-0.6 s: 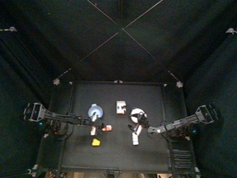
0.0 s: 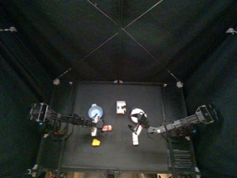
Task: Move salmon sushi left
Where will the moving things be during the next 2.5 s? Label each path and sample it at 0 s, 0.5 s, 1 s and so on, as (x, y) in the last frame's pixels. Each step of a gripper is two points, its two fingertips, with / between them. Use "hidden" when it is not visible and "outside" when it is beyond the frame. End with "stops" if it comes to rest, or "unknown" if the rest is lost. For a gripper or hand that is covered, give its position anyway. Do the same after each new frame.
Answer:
salmon sushi: (107, 128) (107, 128) (106, 128) (105, 128) (102, 129) (98, 130)
robot's left gripper: (107, 125)/(105, 133) (108, 125)/(107, 133) (108, 125)/(107, 133) (107, 125)/(105, 132) (98, 126)/(96, 133) (98, 128)/(96, 135)

